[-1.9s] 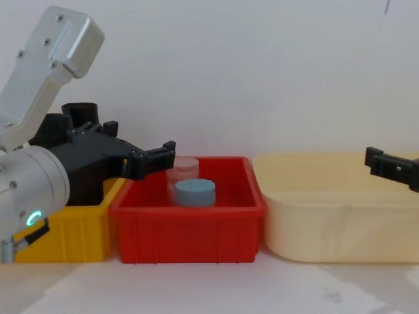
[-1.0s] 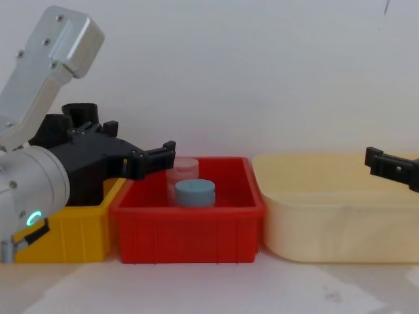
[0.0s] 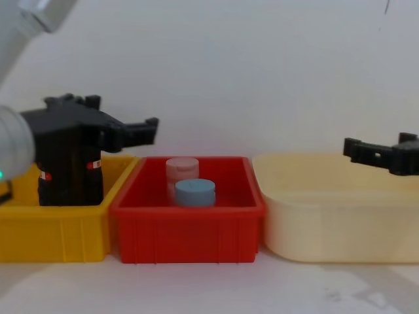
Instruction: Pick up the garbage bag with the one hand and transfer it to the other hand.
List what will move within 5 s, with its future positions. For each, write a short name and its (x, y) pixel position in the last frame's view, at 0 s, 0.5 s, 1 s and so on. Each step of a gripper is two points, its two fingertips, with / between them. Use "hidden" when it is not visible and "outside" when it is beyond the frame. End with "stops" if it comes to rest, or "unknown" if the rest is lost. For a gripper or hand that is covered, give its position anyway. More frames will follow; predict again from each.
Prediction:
left gripper: (154, 130)/(95, 105) (86, 129)/(26, 105) (44, 140)/(0, 121) (60, 152)/(0, 141) (92, 152)/(30, 132) (100, 147)/(31, 132) (102, 143)/(38, 129) (103, 142)/(41, 128) stops
right gripper: (346, 148)/(402, 141) (311, 130)/(356, 123) (289, 118)/(331, 112) (275, 117)/(316, 112) (270, 107)/(312, 102) (269, 105)/(313, 100) (253, 128)/(299, 118) (225, 147)/(270, 134) (198, 156)/(244, 142) (180, 171)/(221, 156) (169, 182)/(205, 168)

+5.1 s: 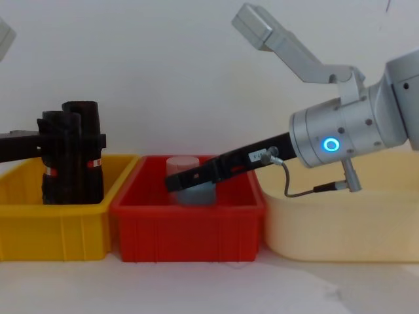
left gripper: (103, 142)/(41, 128) (103, 142)/(41, 128) (103, 142)/(41, 128) (103, 142)/(41, 128) (103, 142)/(41, 128) (103, 142)/(41, 128) (103, 142)/(41, 128) (103, 142)/(41, 128) (103, 142)/(41, 128) (102, 142)/(42, 128) (93, 142)/(44, 128)
right gripper: (168, 184)/(202, 171) (164, 188)/(198, 173) (165, 185)/(198, 169) (166, 179)/(200, 164) (170, 179)/(203, 165) (176, 185)/(208, 171) (172, 193)/(204, 177) (170, 197)/(200, 182) (173, 198)/(194, 185) stops

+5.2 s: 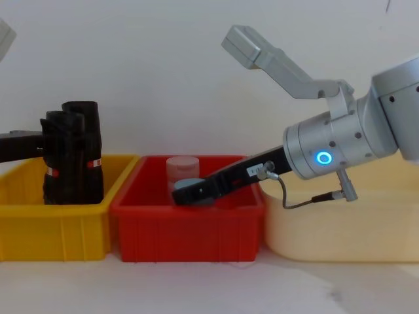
black garbage bag roll: (65, 173) (65, 173) (72, 131) (80, 90) (127, 56) (188, 50) (261, 45) (310, 41) (324, 40) (326, 40) (329, 39)
toothpick jar with blue lid: (195, 212) (195, 212) (207, 172) (219, 132) (293, 111) (358, 132) (367, 203) stops
left gripper: (88, 142)/(45, 128) (87, 142)/(45, 128) (97, 98)/(52, 84) (106, 54)/(59, 39) (155, 23)/(111, 9) (215, 16)/(177, 2) (289, 8)/(258, 0) (338, 3)/(312, 0) (353, 1)/(328, 0) (356, 1)/(331, 0) (359, 1)/(333, 0)
right gripper: (174, 198)/(191, 186) (174, 198)/(191, 186) (187, 156)/(203, 146) (200, 114)/(216, 106) (274, 94)/(287, 88) (338, 117)/(353, 108) (352, 123)/(389, 106) (349, 112)/(389, 94) (336, 86)/(375, 70) (323, 70)/(359, 58) (311, 54)/(343, 46)

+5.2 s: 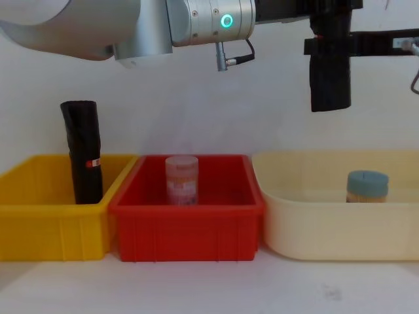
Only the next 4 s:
black garbage bag roll: (330, 39) (330, 39) (331, 39) (332, 39) (339, 39) (360, 57) (390, 101) (398, 164) (399, 205)
left gripper: (360, 1)/(335, 0) (360, 1)/(335, 0) (360, 1)/(335, 0) (362, 0)/(335, 0) (369, 0)/(332, 0) (373, 0)/(329, 0) stops
right gripper: (306, 47)/(336, 41) (304, 48)/(330, 41) (304, 49)/(323, 41) (306, 48)/(320, 42) (313, 49)/(327, 42) (336, 55)/(352, 48) (368, 71)/(389, 63) (377, 78)/(405, 69) (378, 80)/(411, 71)

